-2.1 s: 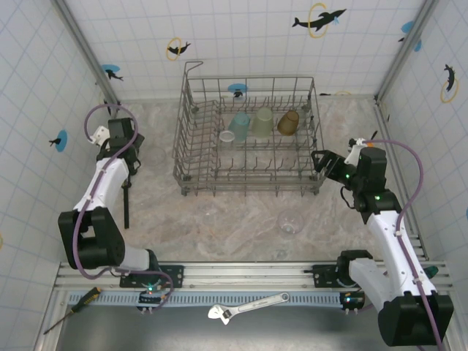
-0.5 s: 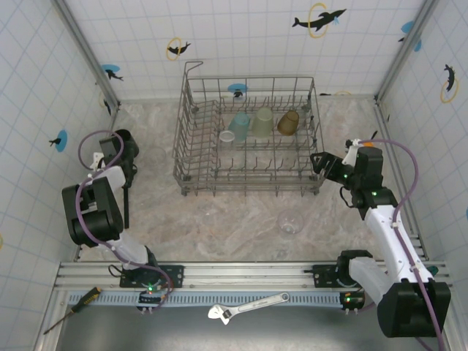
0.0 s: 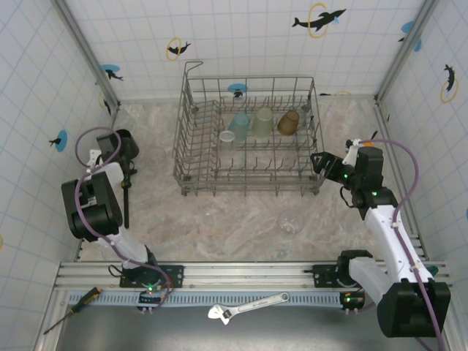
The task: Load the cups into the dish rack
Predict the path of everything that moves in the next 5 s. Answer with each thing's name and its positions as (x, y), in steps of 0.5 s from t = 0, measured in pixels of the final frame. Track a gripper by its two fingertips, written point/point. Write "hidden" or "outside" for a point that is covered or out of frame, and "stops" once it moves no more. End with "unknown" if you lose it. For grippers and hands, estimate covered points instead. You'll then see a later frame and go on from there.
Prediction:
black mug: (127, 145) (127, 145) (128, 145) (130, 145) (125, 143) (126, 144) (127, 146) (124, 145) (125, 142) (132, 137) (142, 130)
robot's left gripper: (122, 165)/(121, 141) (122, 164)/(121, 141) (121, 162)/(120, 143) (121, 155)/(120, 145) (121, 152)/(121, 151) (126, 153)/(126, 153) (125, 154)/(125, 154) (126, 159)/(126, 158) (127, 159)/(127, 158) (129, 148)/(128, 147) (136, 141)/(135, 141)
robot's right gripper: (312, 156)/(332, 164) (312, 156)/(332, 164) (312, 156)/(332, 164) (312, 155)/(332, 164) (312, 155)/(332, 164) (313, 154)/(333, 163) (311, 152)/(331, 162) (306, 152)/(326, 161) (302, 154)/(322, 162) (297, 155)/(317, 162) (285, 153)/(305, 159)

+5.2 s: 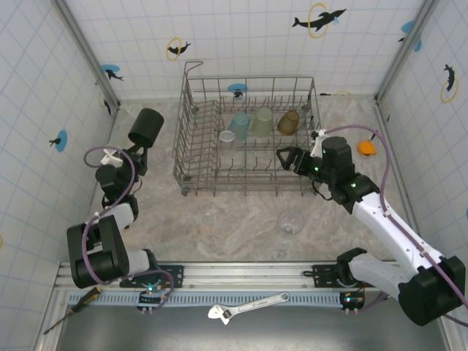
black mug: (146, 128) (158, 122) (174, 116) (191, 107) (208, 102) (224, 101) (233, 104) (238, 107) (240, 108) (241, 106) (245, 103)
robot's left gripper: (145, 141)/(145, 140) (157, 134)/(157, 133) (170, 128)/(170, 127) (184, 116)/(184, 116) (204, 107)/(204, 107) (216, 108)/(217, 108) (223, 110)/(223, 110) (227, 114)/(227, 113) (228, 114)/(229, 114) (228, 112)/(228, 112) (225, 111)/(232, 108)
robot's right gripper: (278, 152)/(298, 158) (260, 140)/(281, 145) (254, 134)/(273, 141) (248, 118)/(265, 129) (250, 103)/(261, 116) (247, 98)/(256, 115) (247, 95)/(253, 117) (246, 93)/(250, 117) (243, 95)/(246, 116) (243, 93)/(246, 113) (250, 91)/(254, 109)

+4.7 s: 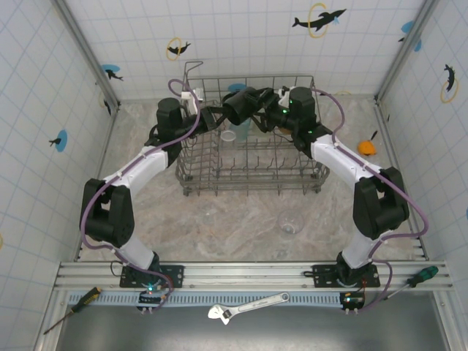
black mug: (242, 105) (247, 102) (254, 106) (259, 113) (262, 123) (266, 132) (265, 137) (264, 139) (267, 136) (267, 131) (260, 128)
robot's left gripper: (227, 113)/(231, 111) (223, 113)/(233, 110) (209, 115)/(225, 113) (195, 121)/(214, 119) (189, 125)/(210, 122) (186, 125)/(208, 122) (185, 125)/(206, 121) (183, 125)/(205, 120) (184, 127)/(206, 123) (195, 116)/(214, 112) (198, 114)/(217, 110)
robot's right gripper: (246, 93)/(249, 112) (250, 91)/(256, 108) (255, 95)/(266, 107) (256, 111)/(274, 116) (257, 119)/(277, 120) (259, 128)/(279, 127) (256, 136)/(276, 133) (254, 136)/(273, 131) (256, 132)/(276, 128) (260, 124)/(278, 123) (253, 127)/(269, 122)

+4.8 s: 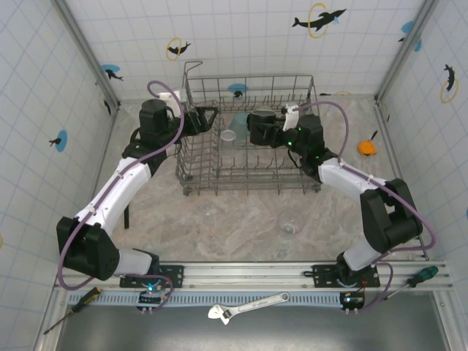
black mug: (262, 127) (258, 129) (259, 137) (259, 144) (257, 149) stops
robot's left gripper: (198, 114)/(217, 110) (198, 113)/(217, 108) (197, 115)/(216, 111) (196, 116)/(215, 111) (193, 116)/(213, 111) (192, 115)/(212, 111) (182, 123)/(204, 116) (153, 133)/(178, 120) (123, 146)/(144, 127) (133, 166)/(152, 148) (138, 174)/(152, 161)
robot's right gripper: (255, 124)/(272, 120) (251, 128)/(267, 120) (253, 140)/(269, 130) (254, 146)/(269, 137) (253, 144)/(272, 134) (250, 135)/(271, 126) (256, 128)/(279, 122) (269, 139)/(293, 135) (276, 148)/(301, 145) (275, 152)/(299, 150) (273, 154)/(297, 153)

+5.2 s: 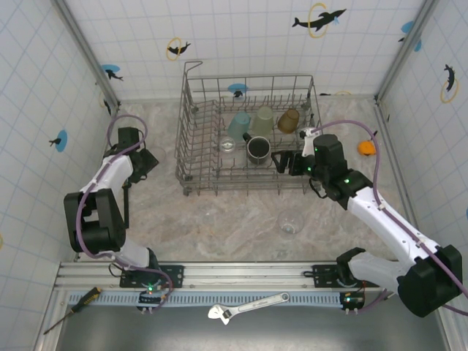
clear plastic tumbler: (154, 159) (153, 161) (148, 153) (154, 139) (163, 123) (172, 108) (192, 109) (204, 108) (211, 108) (215, 108) (218, 108)
robot's left gripper: (140, 174)/(152, 163) (146, 169)/(146, 169) (140, 163)/(141, 162) (147, 148)/(148, 147) (150, 125)/(150, 124) (162, 115)/(162, 115) (183, 114)/(184, 114) (196, 111)/(197, 111) (203, 112)/(203, 111) (206, 113)/(206, 113) (206, 113)/(208, 111)
robot's right gripper: (272, 155)/(296, 153) (271, 156)/(294, 155) (267, 155)/(290, 154) (262, 149)/(284, 149) (253, 144)/(274, 146) (242, 132)/(257, 137) (229, 115)/(238, 124) (220, 102)/(226, 114) (218, 99)/(222, 115) (218, 96)/(220, 112) (220, 95)/(221, 109)

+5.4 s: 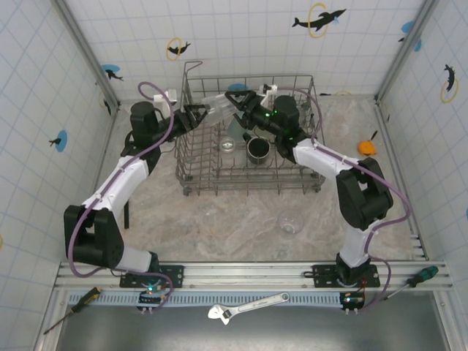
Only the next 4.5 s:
clear plastic tumbler: (220, 108) (223, 112) (211, 127) (204, 145) (198, 150) (196, 158) (193, 166) (192, 171) stops
robot's left gripper: (201, 114)/(209, 108) (184, 114)/(198, 107) (150, 126)/(167, 114) (141, 150)/(161, 137) (136, 154)/(155, 140) (136, 153)/(155, 139) (136, 154)/(154, 139) (135, 154)/(153, 139) stops
robot's right gripper: (227, 93)/(229, 106) (233, 99)/(241, 109) (209, 113)/(222, 114) (197, 142)/(211, 135) (191, 152)/(203, 141) (188, 160)/(198, 148) (187, 173)/(194, 159) (187, 174)/(198, 155) (187, 166)/(201, 147) (202, 156)/(219, 136)

